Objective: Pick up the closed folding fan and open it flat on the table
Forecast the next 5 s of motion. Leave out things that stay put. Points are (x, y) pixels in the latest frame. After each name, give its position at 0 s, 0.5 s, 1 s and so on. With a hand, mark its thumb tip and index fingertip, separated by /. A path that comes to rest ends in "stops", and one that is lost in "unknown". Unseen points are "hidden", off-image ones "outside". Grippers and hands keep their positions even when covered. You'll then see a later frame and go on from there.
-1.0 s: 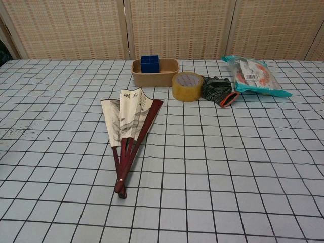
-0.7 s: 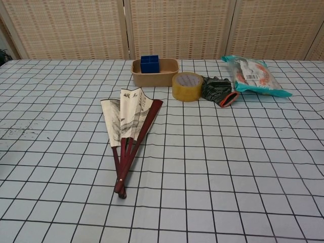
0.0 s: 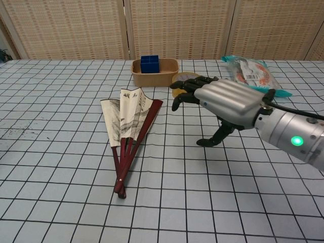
paper folding fan with dark red ribs: (130, 130) (130, 130) (130, 130) (125, 126) (113, 116) (83, 88) (62, 79) (65, 76) (72, 61) (88, 50) (125, 69)
left robot hand: outside outside outside outside outside outside (51, 97)/(36, 77) (51, 92)/(36, 76) (34, 83)/(29, 70) (23, 79)/(23, 69) (18, 91)/(25, 81)
right robot hand: (198, 143)/(174, 110) (161, 141)/(146, 119) (148, 146)/(137, 128) (141, 131)/(136, 126) (127, 110)/(123, 110) (111, 77)/(107, 78) (85, 64)/(83, 65) (82, 56)/(78, 57) (107, 36)/(102, 37) (147, 27)/(139, 29) (197, 43)/(190, 46)

